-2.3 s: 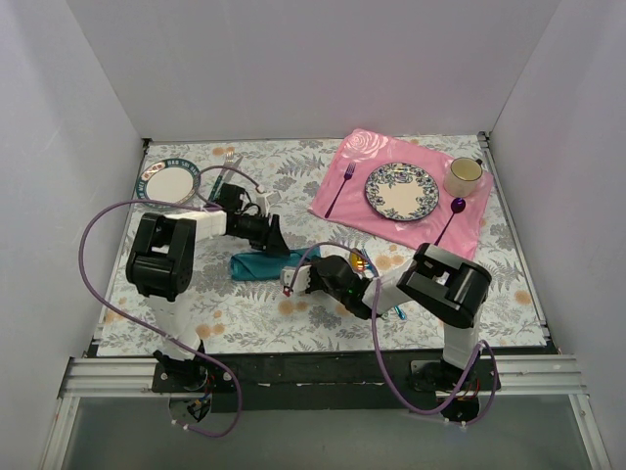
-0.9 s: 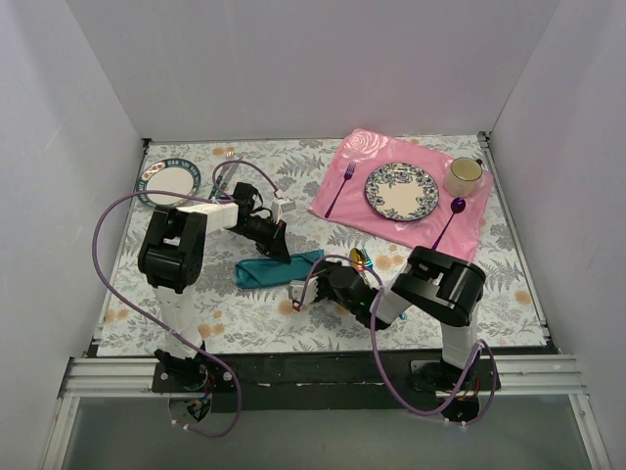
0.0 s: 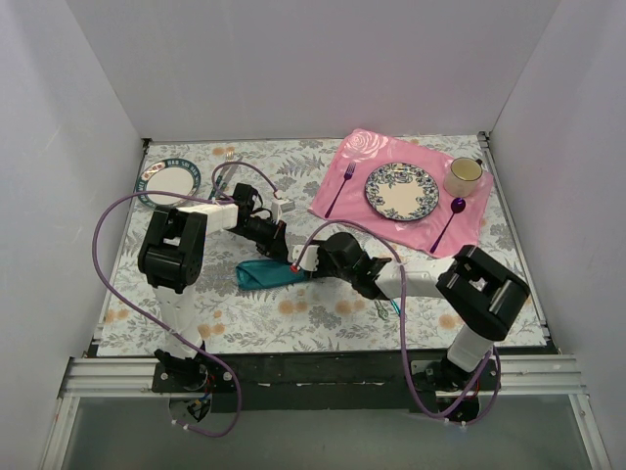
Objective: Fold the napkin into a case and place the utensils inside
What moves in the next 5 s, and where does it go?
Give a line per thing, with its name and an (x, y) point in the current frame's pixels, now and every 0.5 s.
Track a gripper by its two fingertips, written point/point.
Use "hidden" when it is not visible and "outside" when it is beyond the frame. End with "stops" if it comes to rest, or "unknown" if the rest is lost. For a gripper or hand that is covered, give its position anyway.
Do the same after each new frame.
teal folded napkin: (281, 272) (281, 273) (281, 273) (281, 273) (283, 273) (284, 273) (284, 273) (279, 269) (272, 261) (273, 263) (276, 270)
robot's left gripper: (291, 261)/(291, 262) (291, 262)/(292, 262) (291, 262)/(292, 262) (291, 262)/(292, 263) (291, 262)/(292, 263) (292, 263)/(293, 264) (292, 263)/(293, 264) (287, 262)/(288, 263) (276, 242)/(278, 244) (277, 261)/(279, 263) (283, 265)/(285, 267)
robot's right gripper: (318, 259)/(320, 246) (317, 255)/(318, 249) (318, 254)/(318, 254) (316, 257)/(317, 237) (309, 267)/(314, 240) (323, 229)/(323, 229) (319, 262)/(319, 262) (319, 262)/(324, 258) (328, 240)/(339, 229) stops

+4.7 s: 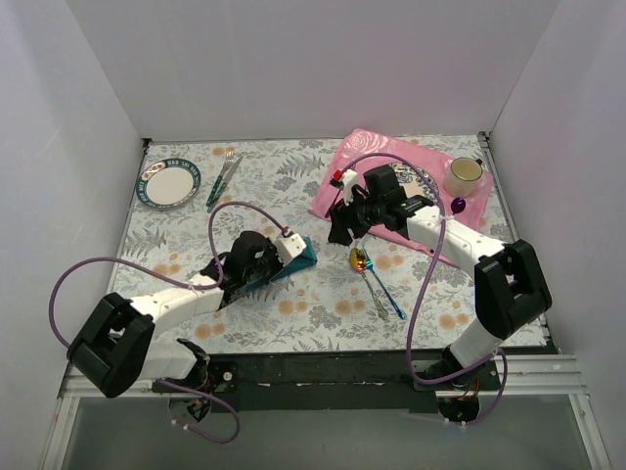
teal folded napkin: (275, 266) (277, 273) (280, 280) (281, 285) (282, 289) (285, 299) (285, 302) (287, 302) (289, 298) (289, 288) (290, 287)
robot's left gripper: (280, 258)/(281, 260) (288, 271)/(289, 274) (290, 282)/(292, 285) (291, 285)/(292, 288) (290, 285)/(295, 298) (289, 296)/(293, 311) (264, 302)/(266, 308) (258, 317)/(259, 322) (258, 290)/(260, 298) (250, 258)/(254, 267) (246, 290)/(248, 294)
robot's right gripper: (329, 239)/(341, 227) (324, 237)/(336, 226) (306, 260)/(316, 248) (305, 272)/(312, 261) (311, 284)/(316, 274) (316, 300)/(321, 288) (311, 283)/(317, 272) (316, 297)/(321, 289) (319, 305)/(323, 298) (308, 293)/(315, 282) (316, 293)/(327, 276)

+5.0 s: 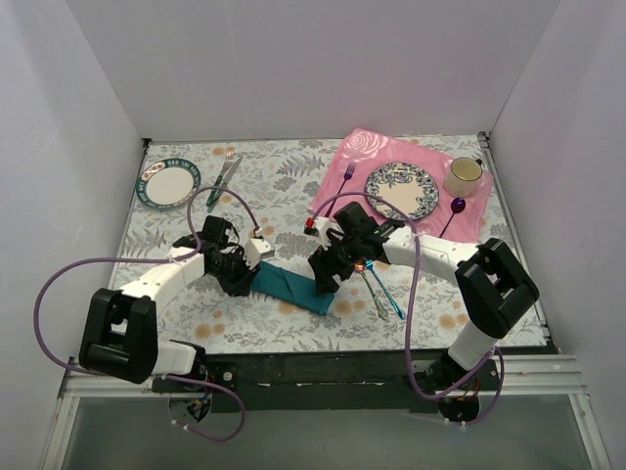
teal folded napkin: (290, 288) (295, 274) stops
iridescent gold spoon: (369, 282) (369, 282) (369, 282) (369, 282) (369, 282) (369, 282) (369, 282) (369, 282) (368, 283) (352, 274) (306, 246)
robot's left gripper: (246, 289)/(249, 293) (258, 256)/(261, 259) (263, 245)/(269, 250) (271, 171)/(291, 189) (346, 247)/(352, 251) (348, 250)/(353, 252) (348, 249)/(353, 251) (356, 250)/(361, 252) (357, 254)/(360, 255) (361, 256)/(363, 257) (308, 215)/(310, 215)
robot's right gripper: (316, 293)/(327, 276) (315, 303)/(327, 288) (309, 310)/(322, 294) (355, 249)/(372, 227) (397, 253)/(419, 240) (395, 259)/(416, 246) (394, 260)/(416, 246) (394, 260)/(415, 247) (393, 260)/(414, 248) (393, 259)/(414, 247) (385, 262)/(402, 246)

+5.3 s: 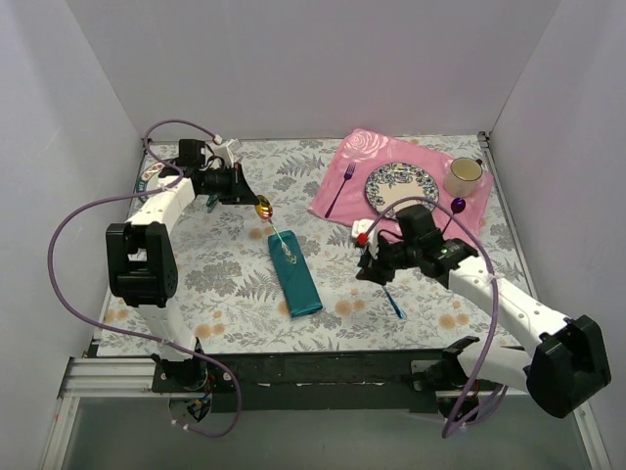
iridescent gold spoon: (275, 227) (276, 230) (277, 232) (278, 233) (281, 234) (288, 238) (292, 248) (296, 257) (297, 261) (297, 265) (297, 268)
robot's left gripper: (260, 202)/(261, 202) (263, 205)/(264, 205) (262, 203)/(264, 203) (264, 202)/(265, 203) (270, 207)/(272, 208) (279, 214)/(280, 214) (284, 223)/(285, 223) (290, 229)/(291, 230) (293, 239)/(295, 240) (293, 243)/(294, 243) (286, 227)/(293, 230)
robot's right gripper: (356, 277)/(357, 267) (319, 316)/(318, 310) (314, 320)/(313, 318) stops

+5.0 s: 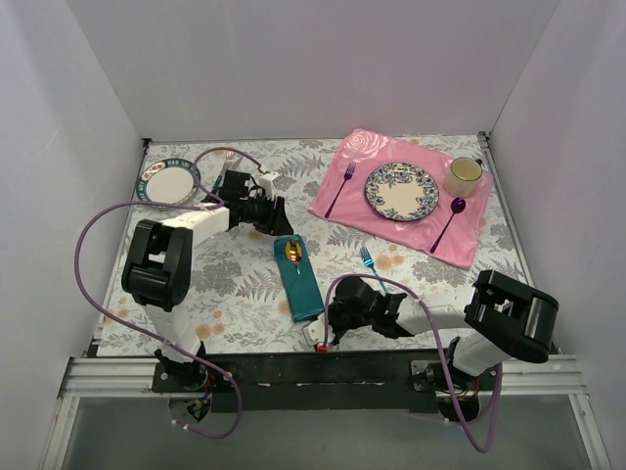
metallic blue fork: (381, 282) (381, 282) (381, 282) (381, 282) (368, 265) (348, 250) (340, 252) (339, 254) (330, 257) (283, 241) (267, 240)
robot's left gripper: (287, 229)/(293, 231) (262, 187)/(278, 194) (258, 178)/(277, 183) (257, 177)/(277, 182) (256, 185)/(275, 188) (279, 210)/(292, 214) (307, 217)/(316, 221) (314, 215)/(317, 216) (316, 220)/(318, 221) (257, 199)/(258, 199) (252, 206)/(252, 206)
robot's right gripper: (311, 321)/(311, 321) (333, 325)/(328, 309) (378, 277)/(385, 266) (377, 287)/(383, 282) (373, 272)/(373, 272) (340, 244)/(340, 244) (336, 249)/(336, 249) (335, 249)/(335, 249) (333, 252)/(334, 250) (328, 270)/(336, 247) (310, 323)/(308, 317)

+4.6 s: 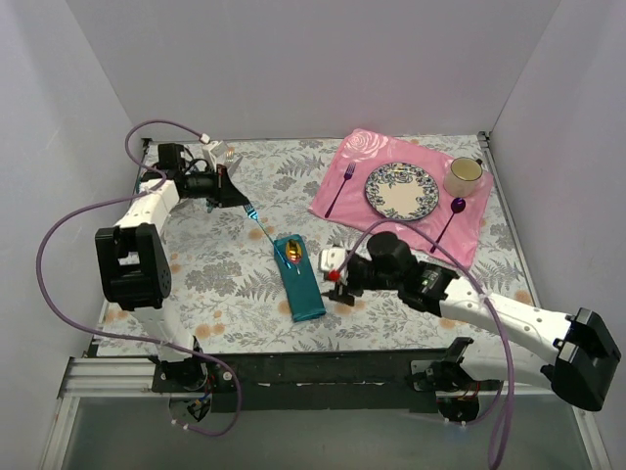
metallic blue fork: (267, 235) (267, 242) (277, 247) (280, 250) (281, 256) (282, 262) (285, 268) (287, 274) (288, 278) stops
robot's left gripper: (249, 201)/(250, 201) (253, 206)/(254, 207) (263, 211)/(264, 212) (269, 212)/(269, 213) (271, 222)/(271, 222) (271, 226)/(272, 226) (276, 234)/(277, 235) (280, 241)/(280, 242) (282, 242)/(282, 243) stops
robot's right gripper: (321, 294)/(322, 268) (307, 325)/(307, 323) (310, 331)/(310, 331) (308, 332)/(308, 332) (306, 329)/(306, 329) (303, 326)/(303, 326) stops

